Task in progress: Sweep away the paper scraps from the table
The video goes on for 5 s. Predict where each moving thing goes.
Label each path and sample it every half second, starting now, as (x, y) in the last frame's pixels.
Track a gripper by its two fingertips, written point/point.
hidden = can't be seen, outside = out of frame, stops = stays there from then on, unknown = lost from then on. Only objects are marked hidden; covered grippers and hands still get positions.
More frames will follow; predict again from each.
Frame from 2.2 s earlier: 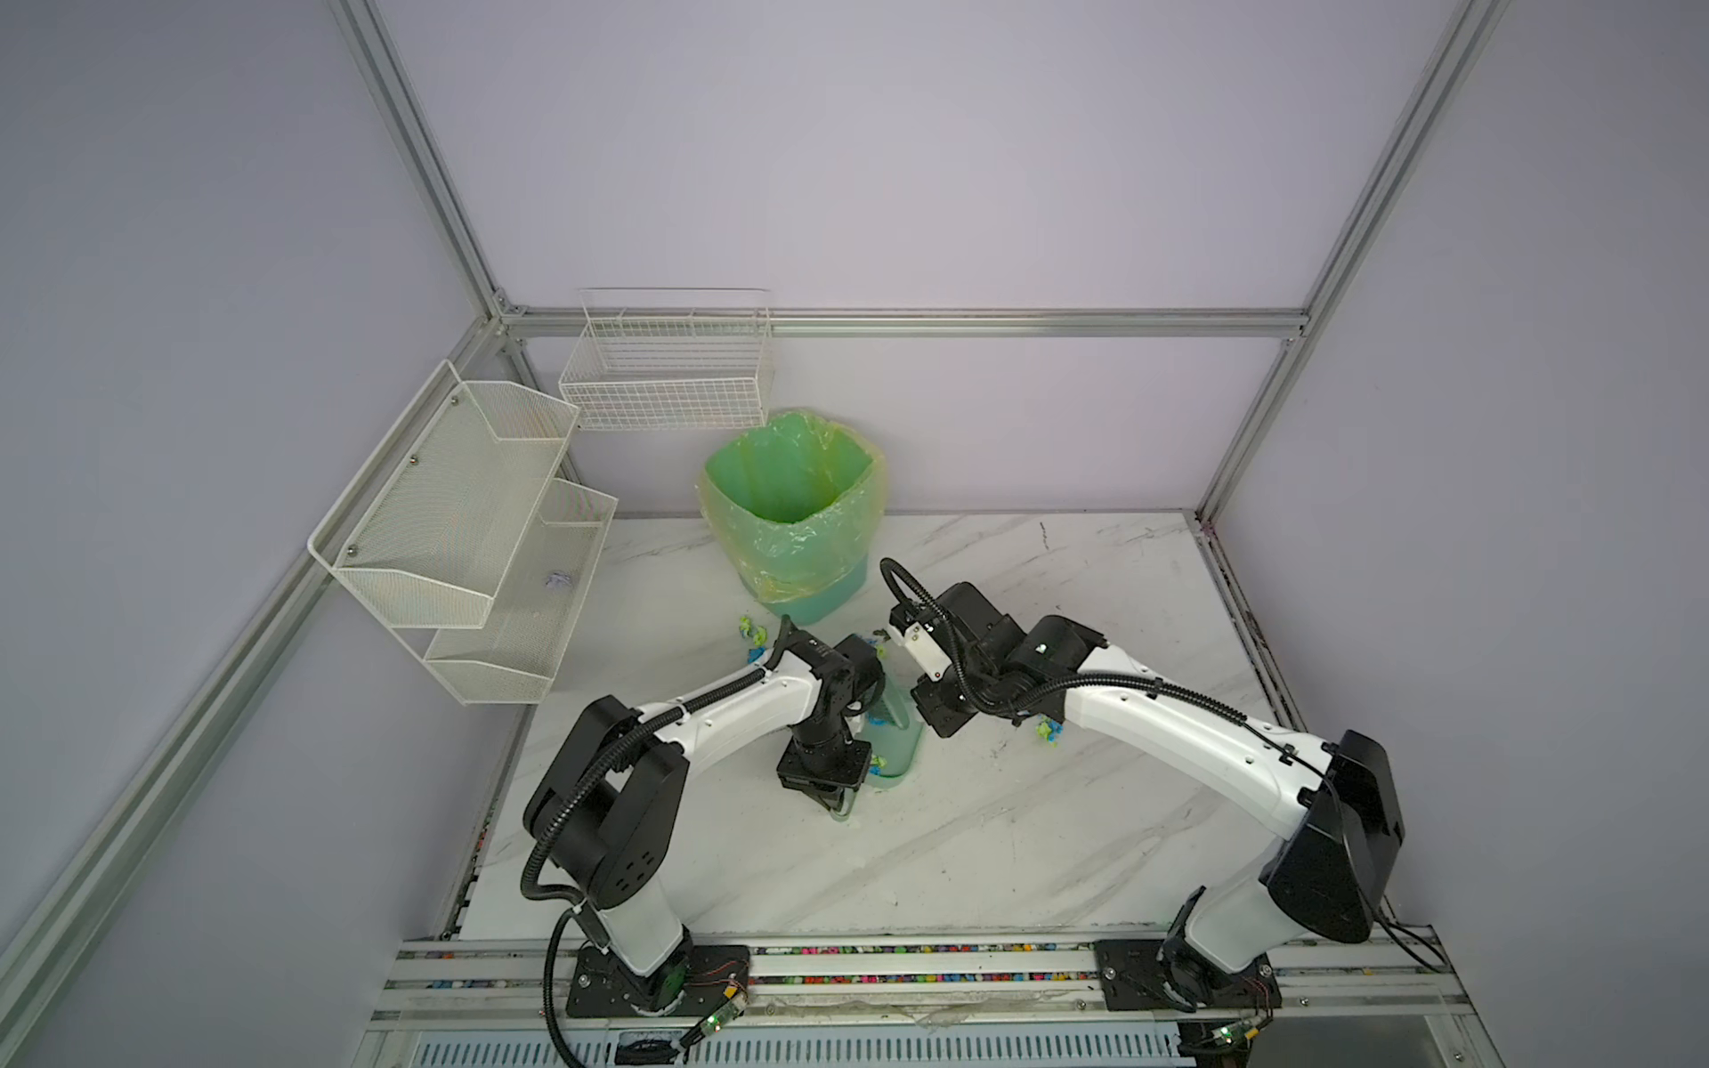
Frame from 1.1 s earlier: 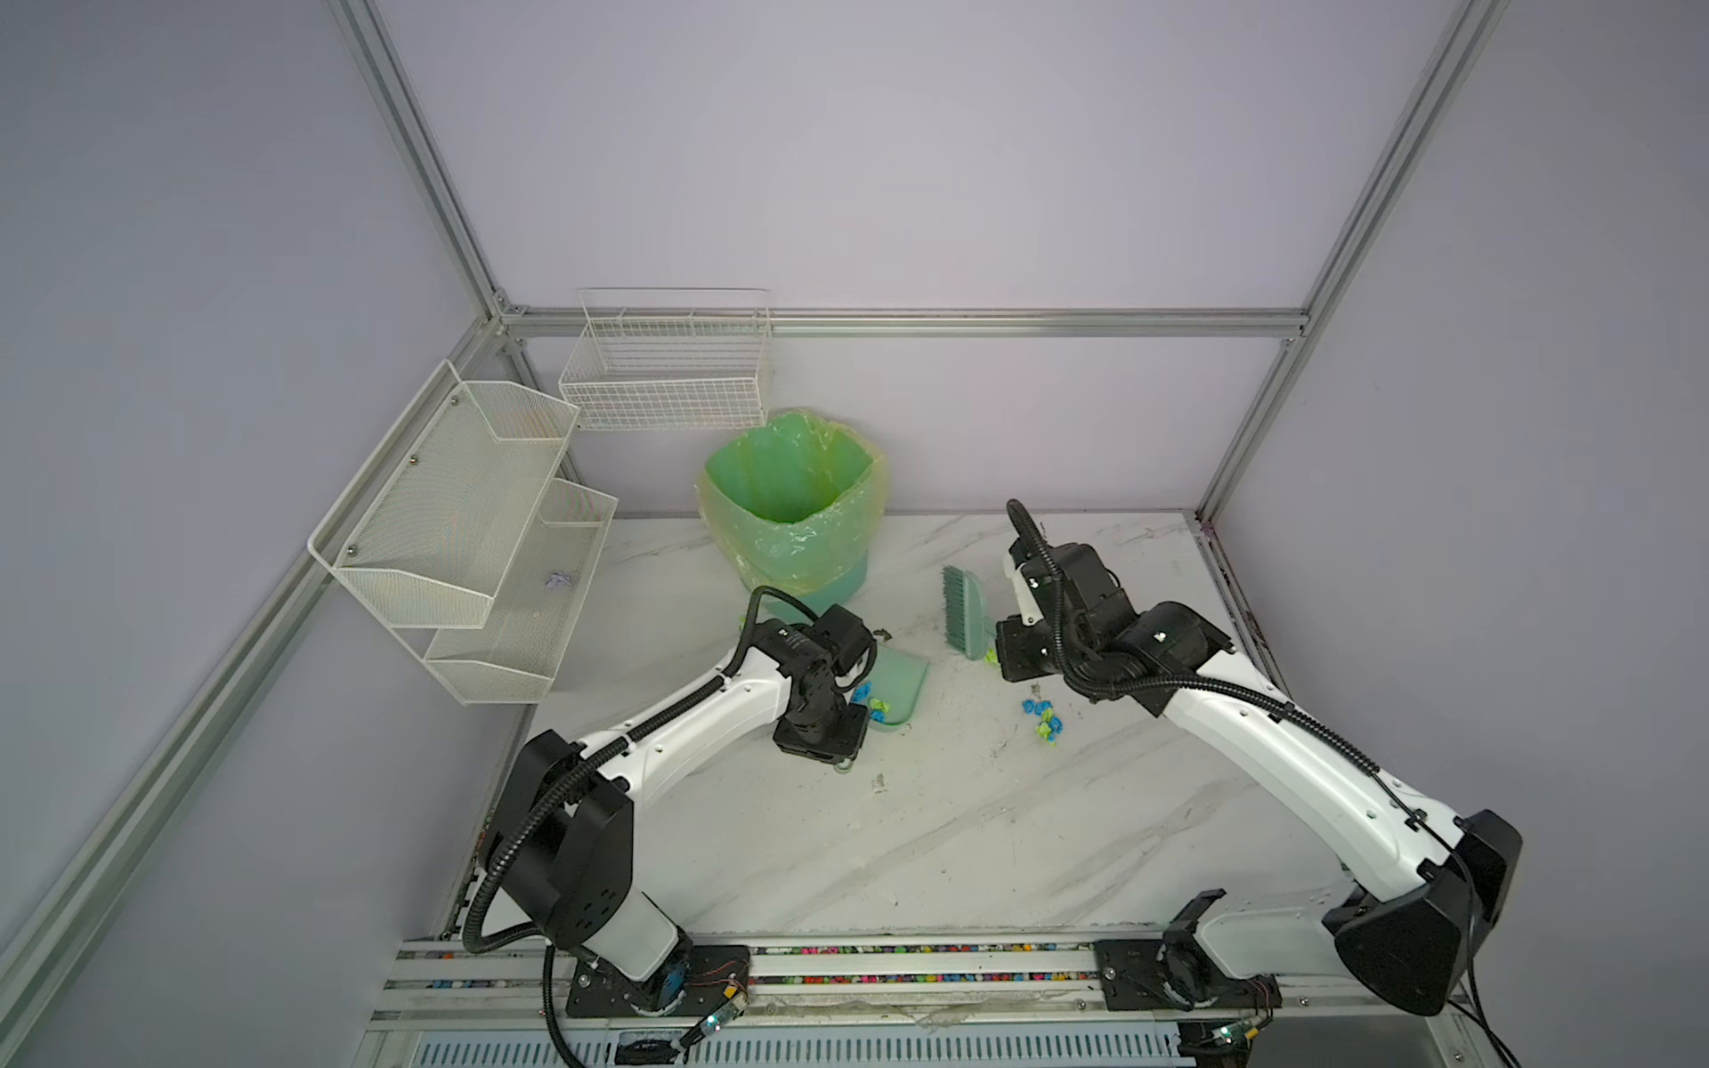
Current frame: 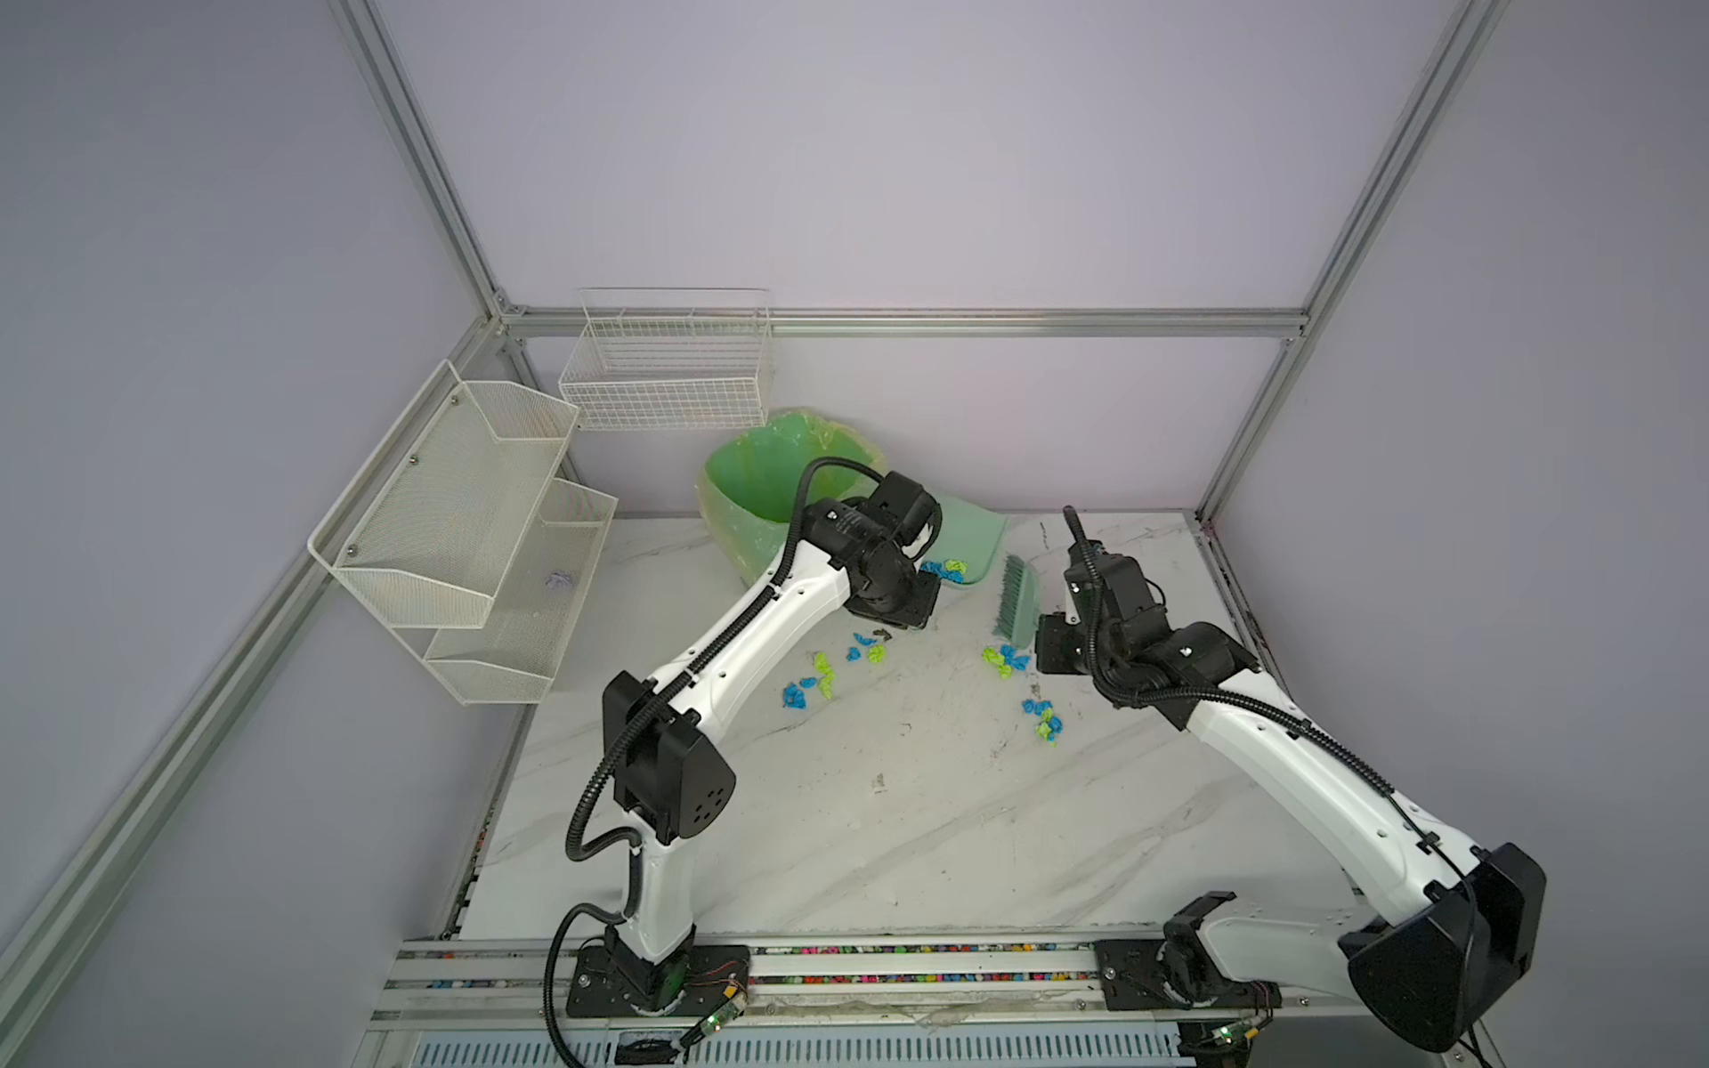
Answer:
green dustpan: (953, 542) (941, 485) (876, 446) (800, 410) (759, 407) (750, 433) (769, 430) (801, 420) (871, 435) (919, 578) (931, 630)
green hand brush: (1023, 603) (1044, 589) (1037, 587) (1032, 587) (1031, 587) (1033, 583) (1036, 579) (1035, 579) (1031, 579) (1047, 564) (1057, 586)
blue and green paper scraps: (943, 569) (934, 515) (880, 477) (811, 443) (782, 435) hidden hidden hidden hidden hidden hidden
robot's left gripper: (912, 615)/(913, 615) (917, 566)/(918, 566) (856, 530)/(857, 530) (792, 497)/(793, 497) (717, 486)/(718, 486) (713, 492)/(714, 492) (715, 488)/(715, 489) (747, 478)/(748, 478) (813, 530)/(814, 531) (867, 656)/(868, 657) (889, 691)/(889, 692)
robot's right gripper: (1045, 634)/(1053, 634) (1067, 619)/(1074, 619) (1057, 617)/(1063, 618) (1054, 615)/(1060, 615) (1052, 614)/(1059, 615) (1054, 611)/(1061, 611) (1057, 611)/(1064, 611) (1058, 610)/(1064, 611) (1055, 609)/(1061, 610) (1071, 587)/(1078, 588) (1074, 611)/(1081, 612)

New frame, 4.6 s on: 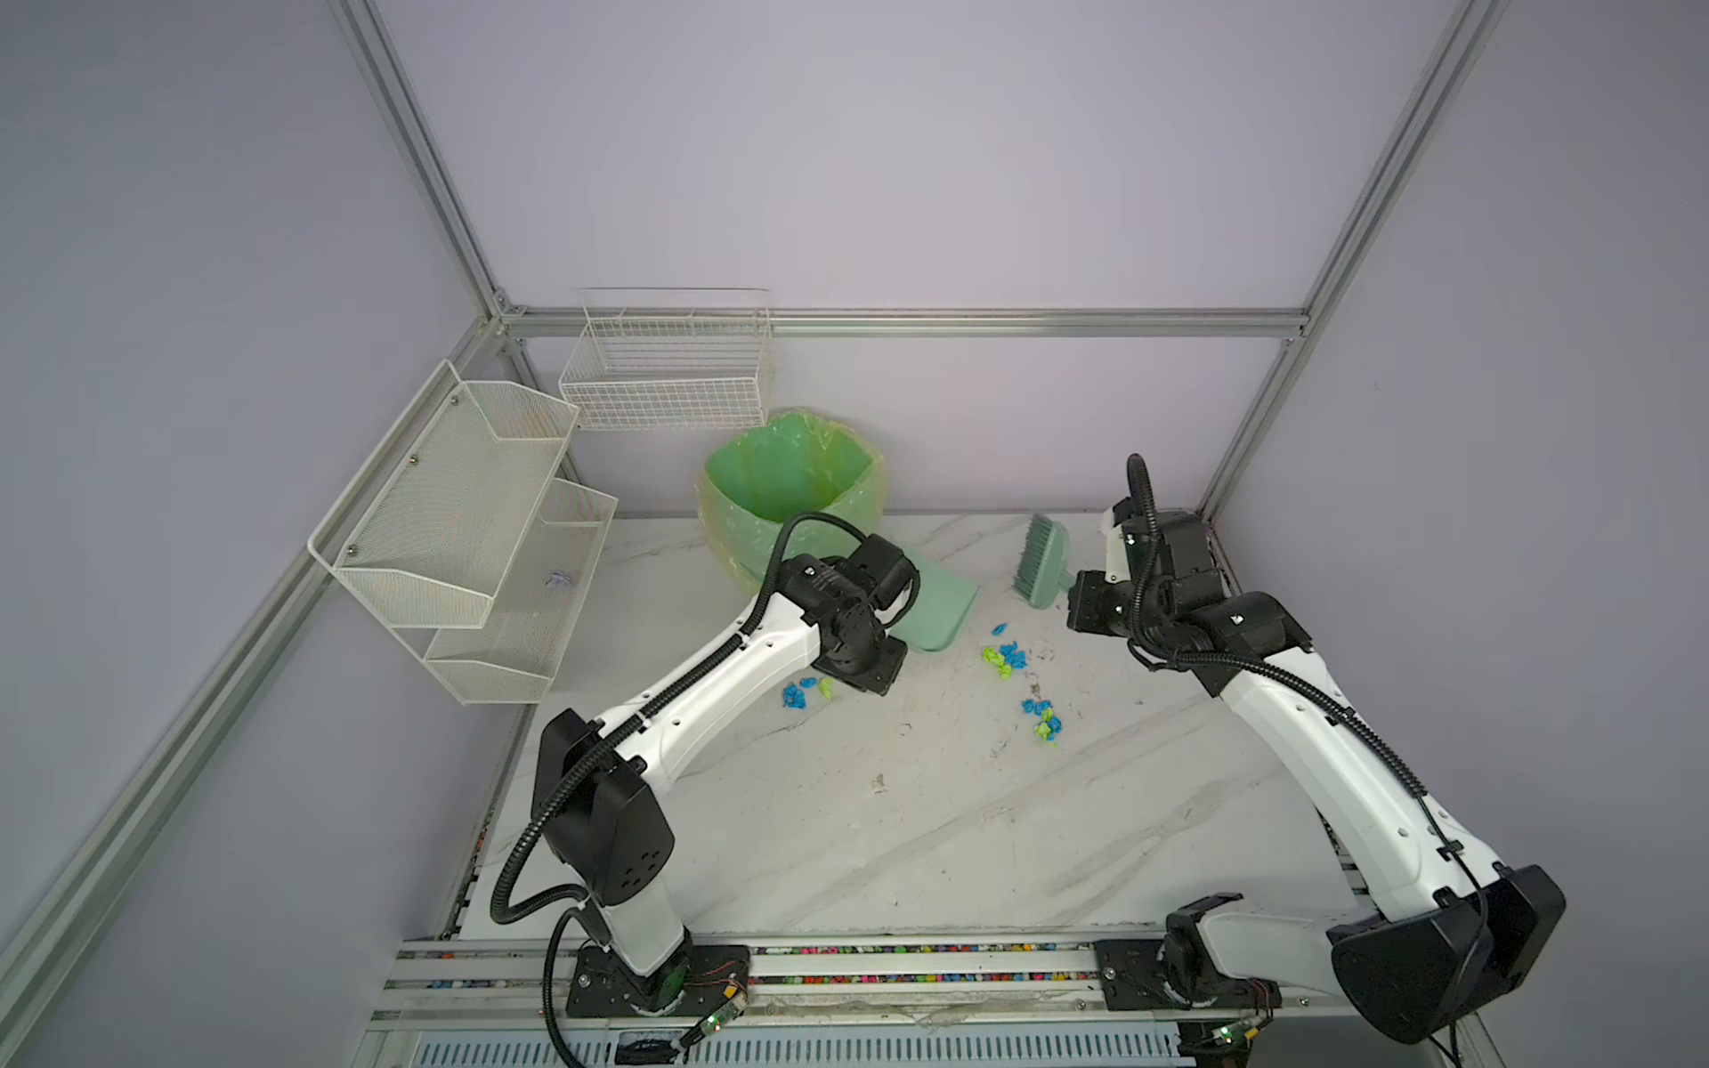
green dustpan: (927, 609) (932, 635) (930, 680) (938, 699) stops
green hand brush: (1049, 563) (1059, 592) (1061, 615) (1063, 619) (1059, 617) (1048, 617) (1018, 632) (1012, 615) (1022, 587) (1017, 587) (984, 615)
blue and green paper scraps: (1004, 654) (1004, 654) (1004, 654) (1004, 654) (1004, 654) (1004, 654) (987, 664) (968, 672) stops
robot's left gripper: (872, 675)/(873, 675) (889, 692)/(890, 693) (878, 726)/(879, 726) (890, 739)/(890, 739) stops
robot's right gripper: (1072, 594)/(1079, 595) (1074, 616)/(1081, 618) (1078, 633)/(1085, 634) (1078, 630)/(1085, 630) (1074, 631)/(1081, 631) (1066, 626)/(1073, 625) (1041, 639)/(1047, 639) (1010, 645)/(1016, 645) (1046, 603)/(1053, 602) (1032, 599)/(1038, 597) (1003, 643)/(1009, 640)

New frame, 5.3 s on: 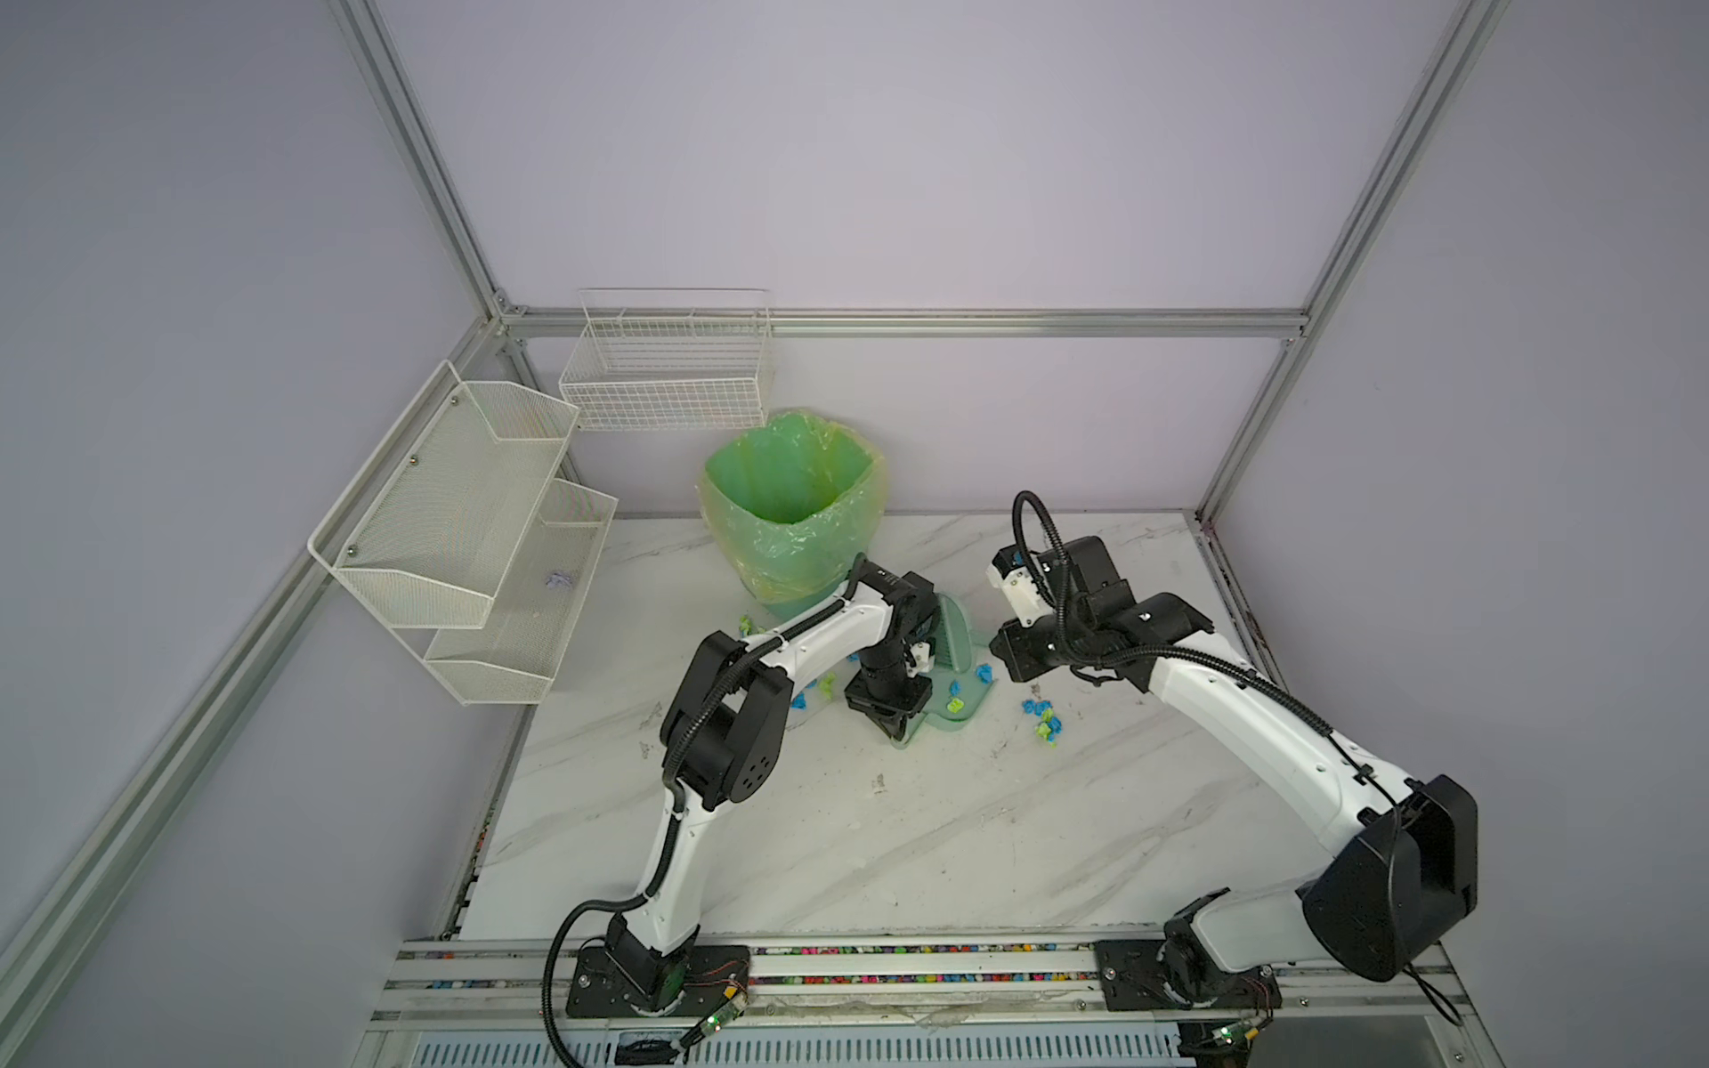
green dustpan: (945, 694) (948, 692) (947, 691) (945, 689) (944, 689) (943, 689) (948, 681) (951, 646) (957, 586) (959, 516) (929, 455)
green hand brush: (961, 635) (976, 609) (962, 621) (986, 629) (1004, 642) (959, 657) (991, 617) (1025, 595) (1039, 591) (1056, 599) (1060, 602)
blue and green paper scraps: (959, 686) (956, 681) (957, 681) (959, 684) (952, 689) (940, 697) (932, 667) (940, 641) (947, 585) (952, 542) (933, 487)
robot's left gripper: (899, 737)/(900, 737) (901, 735)/(902, 736) (901, 734)/(901, 735) (900, 732)/(901, 733) (899, 732)/(900, 732) (899, 733)/(899, 733) (902, 727)/(903, 727) (903, 699)/(903, 700) (906, 650)/(907, 650) (921, 586)/(922, 586) (914, 544)/(914, 544)
robot's right gripper: (992, 649)/(998, 646) (1006, 617)/(1012, 616) (976, 639)/(981, 637) (1017, 641)/(1024, 640) (1037, 659)/(1044, 658) (986, 666)/(992, 665) (1018, 642)/(1025, 641) (1044, 628)/(1052, 628) (1050, 625)/(1057, 625) (1072, 635)/(1079, 636) (1074, 644)/(1081, 644)

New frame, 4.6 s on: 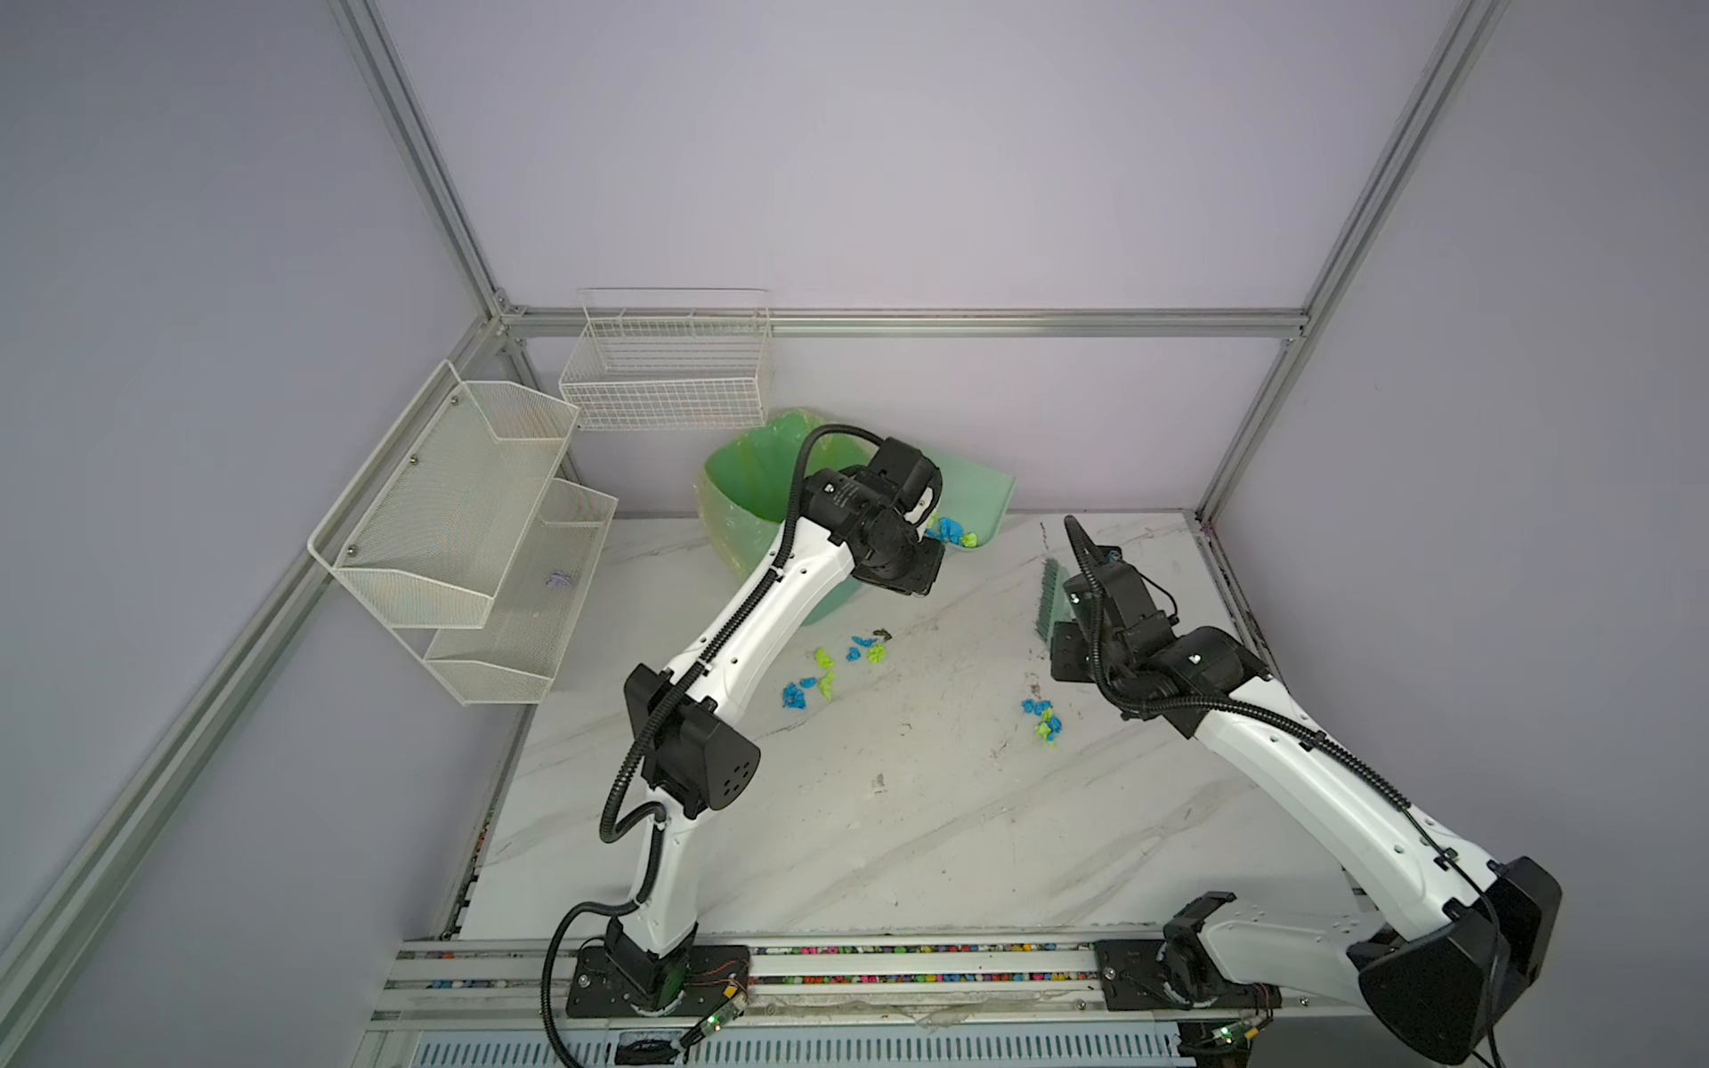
green dustpan: (959, 502) (919, 438) (820, 385) (762, 386) (751, 404) (756, 422) (765, 429) (779, 423) (821, 425) (885, 453) (927, 537)
blue and green paper scraps: (953, 534) (925, 470) (840, 417) (782, 422) hidden hidden hidden hidden hidden hidden hidden
robot's left gripper: (918, 578)/(919, 579) (907, 525)/(908, 525) (821, 478)/(822, 478) (745, 465)/(746, 465) (715, 497)/(716, 498) (710, 484)/(711, 484) (714, 476)/(715, 476) (715, 483)/(716, 483) (774, 485)/(775, 485) (823, 534)/(824, 535) (870, 610)/(870, 610)

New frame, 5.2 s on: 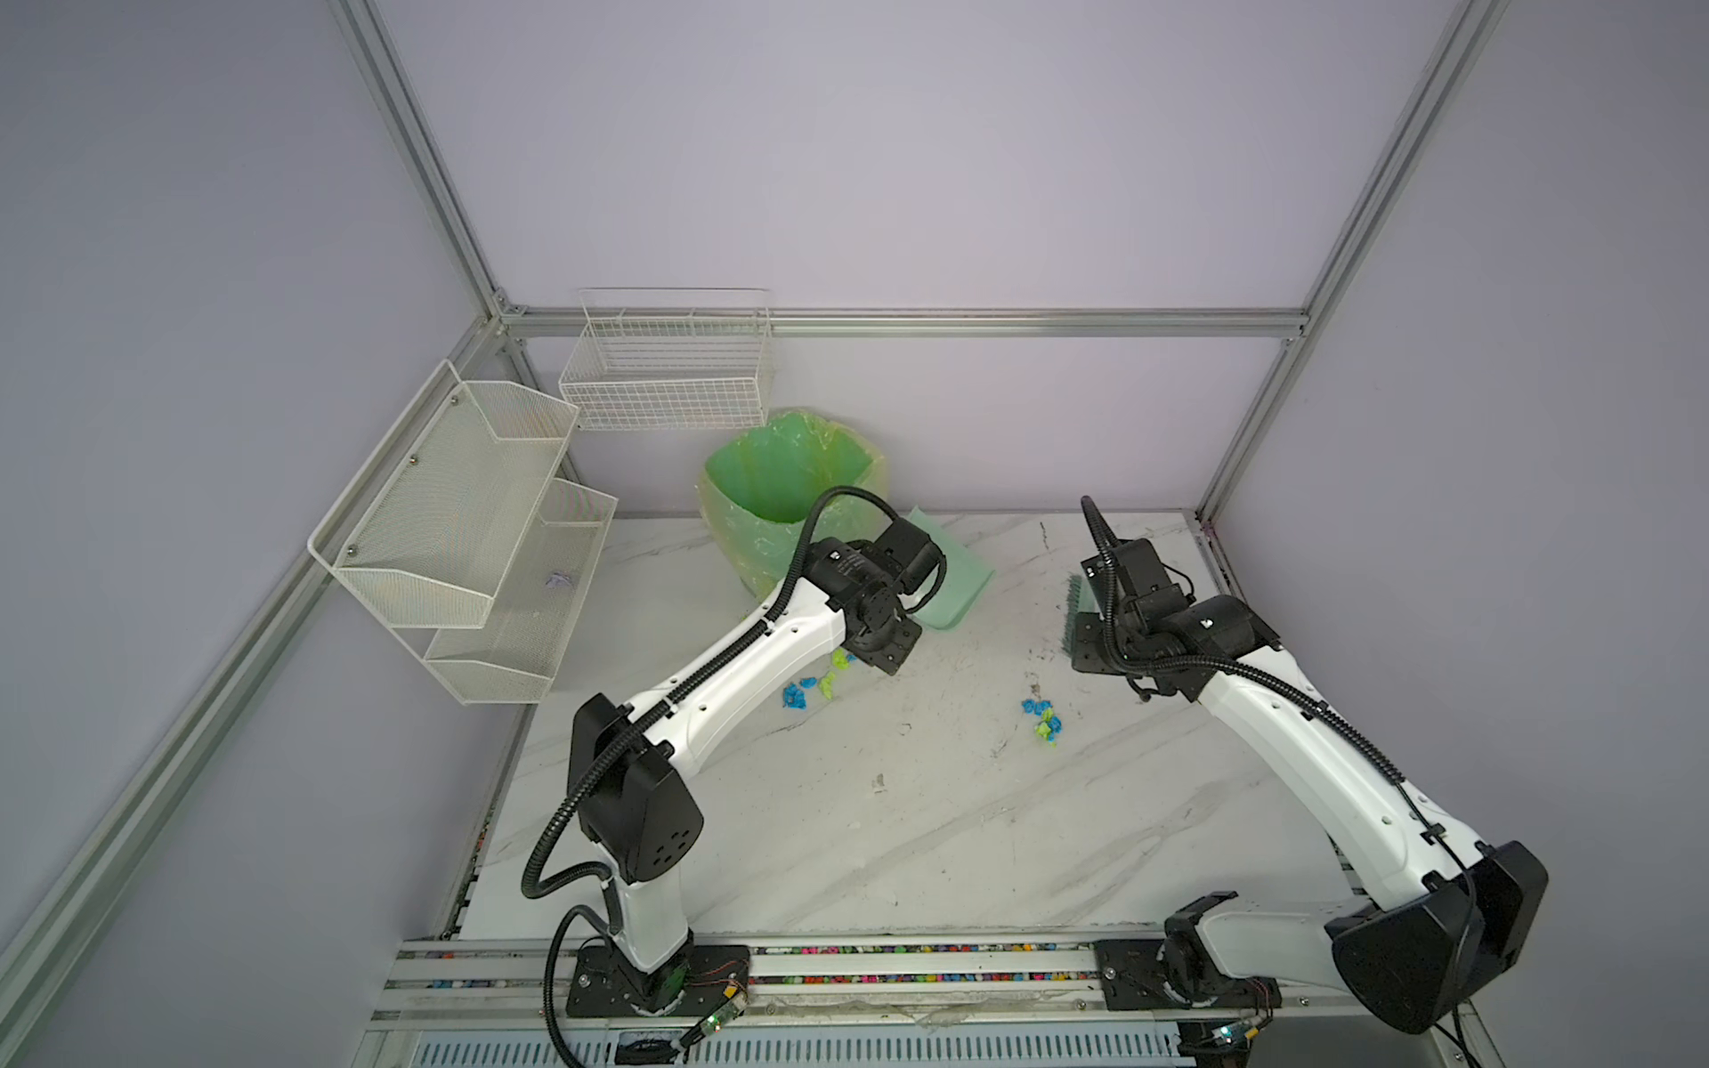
green dustpan: (937, 574) (946, 650) (952, 705) (960, 739) (961, 756) (972, 758) (978, 756) (982, 758) (981, 757) (976, 751) (971, 747)
green hand brush: (1087, 617) (1096, 643) (1104, 670) (1106, 682) (1101, 688) (1096, 694) (1063, 695) (1009, 685) (1007, 652) (1029, 645) (998, 670)
blue and green paper scraps: (1044, 718) (1044, 718) (1044, 718) (1044, 718) (1044, 718) (1044, 718) (1032, 725) (982, 748) (971, 749) stops
robot's left gripper: (878, 644)/(878, 645) (882, 704)/(882, 704) (881, 758)/(881, 758) (890, 781)/(891, 782) (888, 794)/(889, 794) (899, 793)/(899, 794) stops
robot's right gripper: (1095, 644)/(1103, 644) (1106, 665)/(1114, 666) (1114, 684)/(1122, 685) (1119, 696)/(1127, 697) (1114, 699)/(1122, 699) (1107, 701)/(1115, 702) (1084, 703)/(1092, 703) (1025, 700)/(1032, 701) (1038, 656)/(1045, 657) (1047, 645)/(1055, 645) (1023, 674)/(1030, 674)

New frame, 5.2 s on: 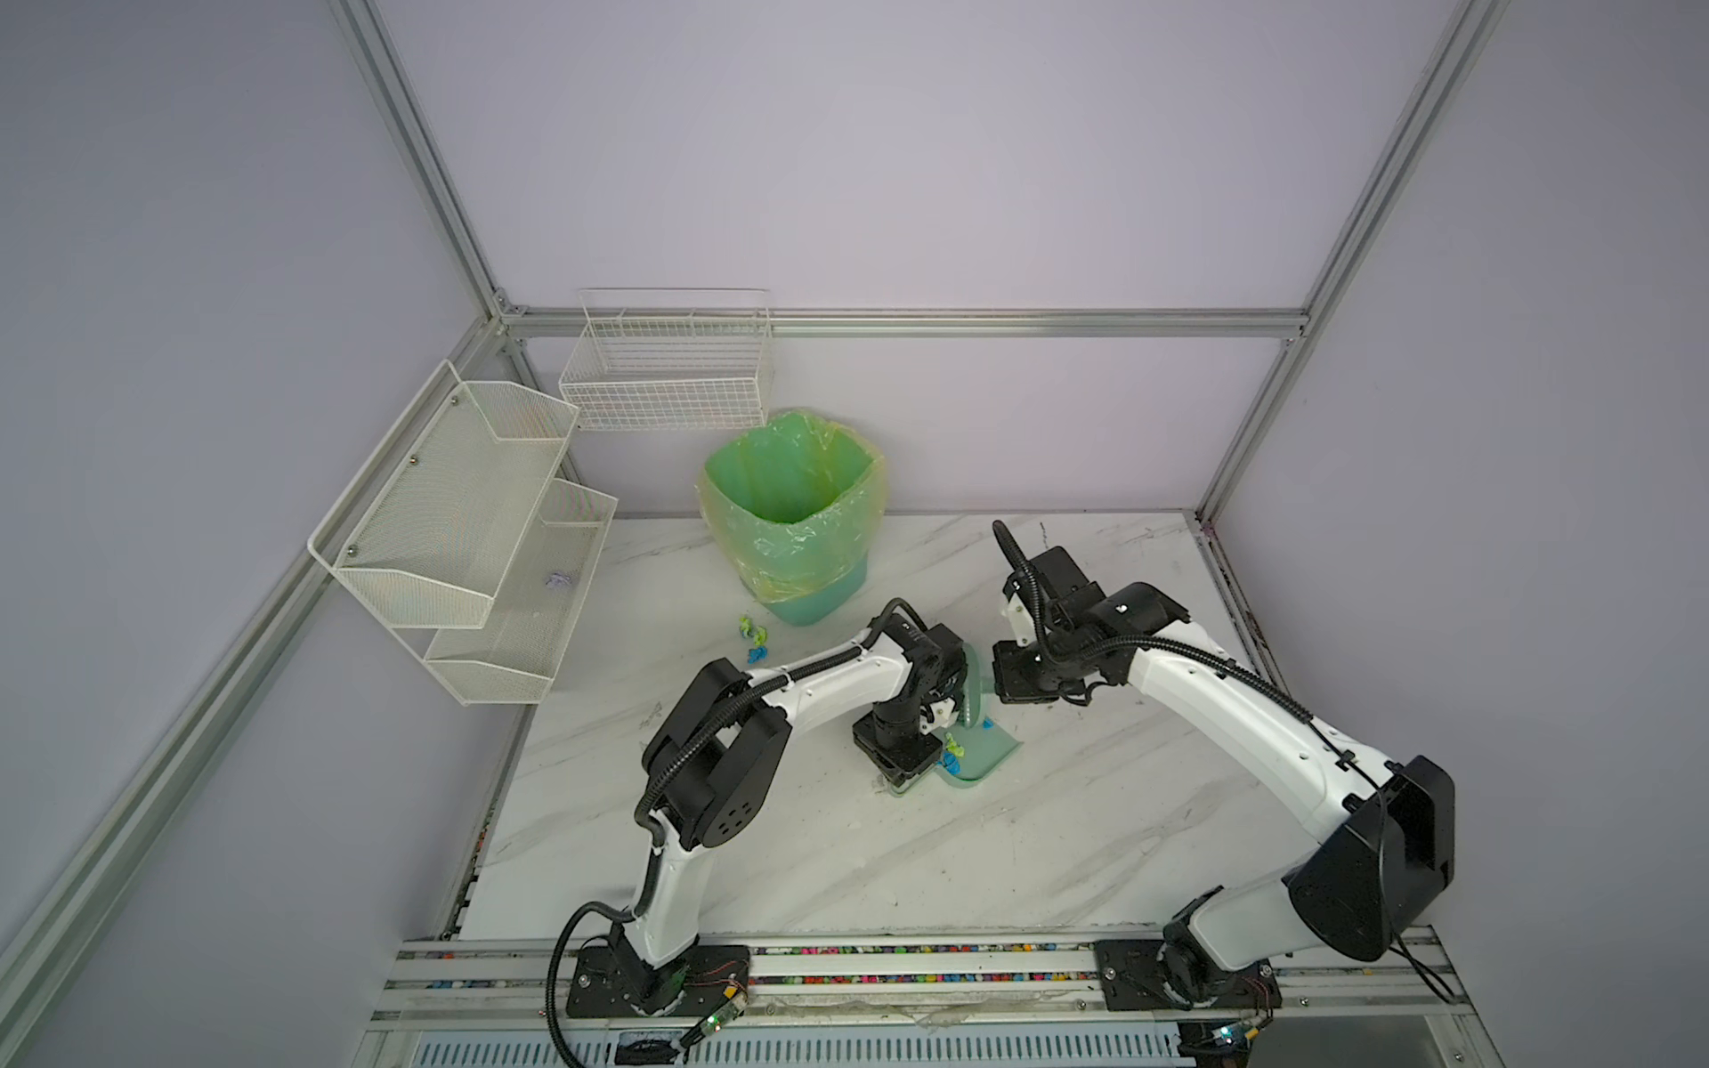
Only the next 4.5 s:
green dustpan: (969, 745) (969, 745) (969, 745) (968, 737) (964, 718) (972, 655) (975, 590) (973, 530) (952, 487) (919, 454)
green hand brush: (980, 684) (996, 655) (1009, 670) (1010, 673) (1025, 641) (1081, 603) (1082, 612) (1072, 623) stops
blue and green paper scraps: (959, 748) (959, 745) (959, 745) (954, 742) (951, 729) (967, 667) (972, 606) (980, 556) (969, 519) (943, 486)
robot's left gripper: (898, 782)/(899, 783) (897, 782)/(898, 782) (897, 782)/(898, 782) (896, 781)/(897, 782) (898, 759)/(899, 760) (913, 703)/(914, 704) (919, 642)/(920, 642) (925, 594)/(926, 594) (927, 562)/(928, 562) (916, 541)/(917, 541)
robot's right gripper: (998, 690)/(1005, 689) (1018, 659)/(1025, 660) (1031, 679)/(1038, 679) (1016, 691)/(1023, 692) (1047, 660)/(1054, 661) (1095, 630)/(1103, 631) (1088, 649)/(1095, 649) (1080, 653)/(1088, 653) stops

